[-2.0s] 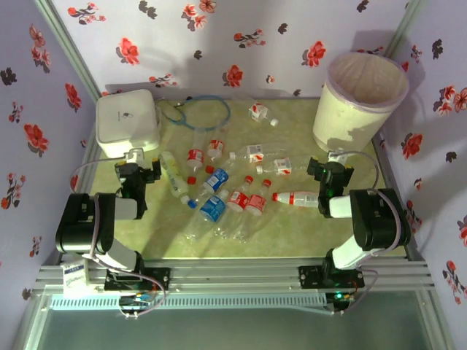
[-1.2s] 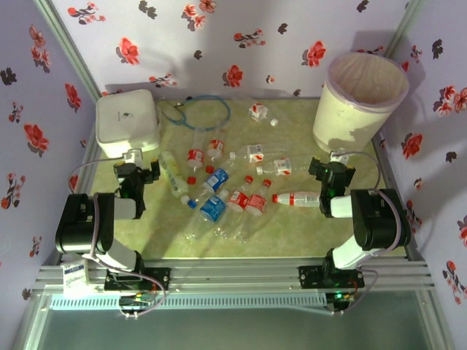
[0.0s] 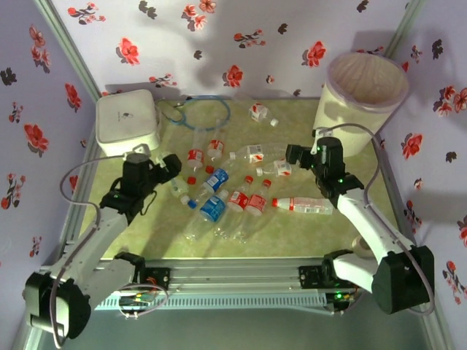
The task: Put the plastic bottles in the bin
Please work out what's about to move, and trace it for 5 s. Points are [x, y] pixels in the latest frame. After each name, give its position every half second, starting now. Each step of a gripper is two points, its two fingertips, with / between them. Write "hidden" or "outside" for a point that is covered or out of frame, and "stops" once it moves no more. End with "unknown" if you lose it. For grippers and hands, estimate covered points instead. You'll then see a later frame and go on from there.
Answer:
yellow-label bottle: [173, 176] [174, 176] [182, 164] [192, 149] [208, 140] [228, 136] [238, 129] [325, 62] [357, 47] [350, 68] [348, 77]
white bin with liner: [358, 102] [358, 102] [358, 102] [358, 102] [358, 102] [358, 102] [358, 102] [358, 102] [358, 103] [358, 104] [349, 110]
robot's left gripper: [151, 167]/[172, 154] [173, 192]/[192, 181] [169, 188]/[182, 180] [169, 164]/[181, 159] [218, 164]/[226, 162] [227, 153]/[234, 152] [223, 151]/[235, 149] [199, 157]/[215, 153] [187, 166]/[203, 160] [179, 171]/[197, 164] [176, 173]/[194, 166]
robot's right gripper: [293, 143]/[319, 146] [286, 137]/[312, 139] [282, 140]/[307, 142] [271, 131]/[292, 132] [236, 127]/[249, 130] [228, 135]/[237, 138] [232, 128]/[239, 129] [319, 55]/[332, 57] [361, 48]/[375, 51] [346, 73]/[358, 74] [327, 89]/[336, 91]

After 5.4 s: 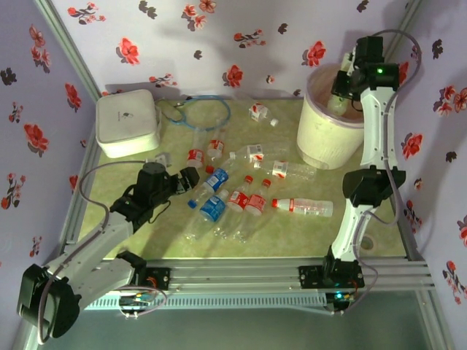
yellow-label bottle: [346, 84] [347, 101] hidden hidden hidden hidden hidden hidden hidden hidden hidden
blue-label bottle with white cap: [207, 216] [207, 216] [207, 216] [207, 216] [207, 216] [207, 210] [206, 187] [206, 163] [216, 151] [231, 141] [276, 103]
robot's left gripper: [175, 174]/[193, 167] [171, 177]/[190, 170] [166, 187]/[188, 183] [167, 195]/[192, 194] [187, 209]/[209, 214] [196, 216]/[210, 220] [199, 203]/[211, 206] [194, 170]/[206, 170] [208, 158]/[218, 157] [212, 159]/[225, 158] [196, 164]/[216, 162]
robot's right gripper: [339, 83]/[348, 86] [340, 101]/[348, 103] [330, 117]/[344, 120] [325, 113]/[350, 118] [338, 85]/[366, 94] [320, 92]/[344, 102] [307, 97]/[329, 105] [241, 145]/[255, 147] [217, 150]/[228, 154] [220, 143]/[226, 145] [281, 80]/[294, 80]

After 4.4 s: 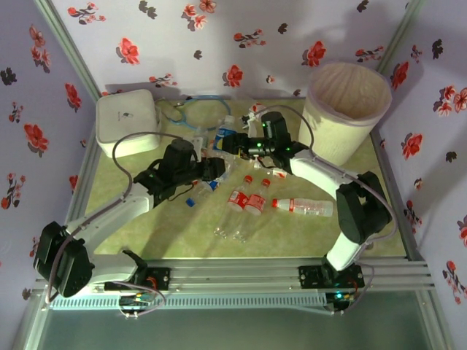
blue-label bottle with white cap: [222, 149] [266, 107] [315, 88] [341, 83] hidden hidden hidden hidden hidden hidden hidden
robot's left gripper: [213, 159]/[224, 158] [201, 163]/[220, 162] [189, 171]/[209, 169] [182, 175]/[203, 173] [178, 182]/[201, 181] [176, 181]/[200, 181] [177, 177]/[203, 178] [177, 174]/[203, 175] [194, 173]/[220, 179] [203, 177]/[221, 185] [202, 181]/[218, 188]
robot's right gripper: [218, 144]/[224, 146] [262, 96]/[272, 96] [347, 48]/[363, 51] [334, 82]/[345, 83] [324, 108]/[334, 110] [316, 126]/[331, 128] [312, 128]/[334, 132] [330, 97]/[358, 103] [322, 91]/[347, 100] [293, 114]/[311, 116] [286, 116]/[301, 119]

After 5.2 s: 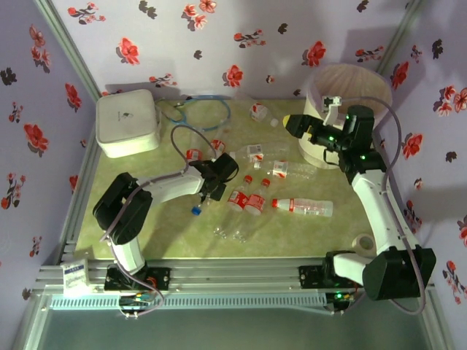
Pepsi bottle with blue cap: [215, 183] [216, 166] [219, 163] [222, 160] [225, 157] [269, 127] [314, 98] [359, 68] [345, 89] hidden hidden
robot's left gripper: [205, 181]/[217, 186] [207, 166]/[219, 169] [219, 162]/[231, 165] [218, 157]/[229, 159] [218, 159]/[230, 160] [208, 158]/[225, 161] [197, 163]/[215, 163] [190, 166]/[208, 164] [187, 168]/[205, 166] stops
robot's right gripper: [286, 116]/[300, 120] [264, 127]/[277, 129] [232, 140]/[243, 144] [225, 149]/[233, 152] [225, 149]/[231, 151] [245, 119]/[253, 119] [328, 62]/[338, 64] [359, 57]/[370, 60] [337, 94]/[347, 95] [329, 113]/[337, 114] [325, 121]/[335, 122]

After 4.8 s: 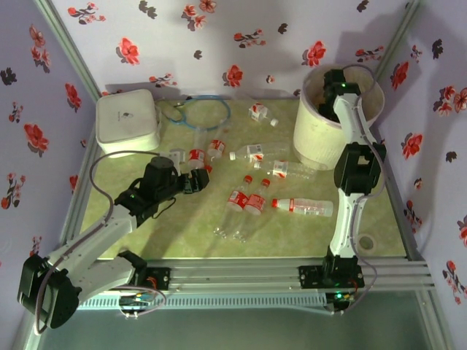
red-label cola bottle: [197, 154] [197, 154] [197, 154] [197, 154] [197, 154] [196, 154] [211, 153] [225, 151] [228, 152] [230, 152] [242, 144]
robot's left gripper: [186, 170]/[205, 168] [186, 170]/[205, 168] [185, 171]/[205, 168] [177, 166]/[199, 162] [179, 156]/[197, 151] [188, 159]/[201, 155] [185, 154]/[197, 151] [215, 156]/[226, 157] [219, 158]/[229, 159] [221, 159]/[232, 160] [217, 158]/[234, 160]
robot's right gripper: [327, 120]/[336, 120] [322, 120]/[340, 122] [324, 110]/[351, 113] [335, 93]/[366, 101] [285, 127]/[306, 130] [271, 140]/[289, 138] [260, 144]/[278, 142] [226, 146]/[239, 146] [224, 142]/[235, 145] [225, 142]/[235, 145] [232, 139]/[240, 141]

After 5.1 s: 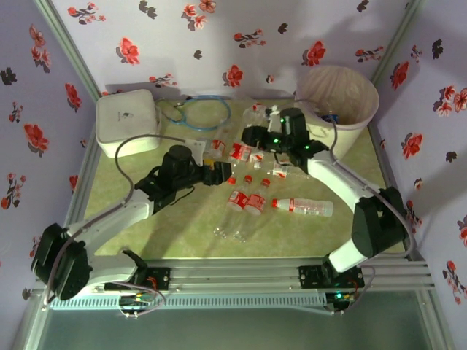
red-label cola bottle: [245, 141] [292, 108] [339, 75] hidden hidden hidden hidden hidden hidden hidden hidden
robot's left gripper: [212, 158]/[230, 160] [195, 159]/[214, 159] [192, 165]/[212, 165] [186, 168]/[206, 167] [185, 169]/[205, 169] [186, 171]/[206, 170] [187, 172]/[207, 171] [187, 164]/[209, 163] [198, 141]/[218, 142] [205, 148]/[224, 147] [209, 149]/[221, 148]
robot's right gripper: [241, 131]/[249, 134] [316, 64]/[329, 66] [340, 57]/[353, 58] [334, 89]/[344, 88] [330, 109]/[341, 108] [322, 117]/[344, 116] [328, 91]/[358, 91] [322, 83]/[352, 89] [287, 125]/[308, 124] [282, 134]/[302, 134] [281, 136]/[301, 137]

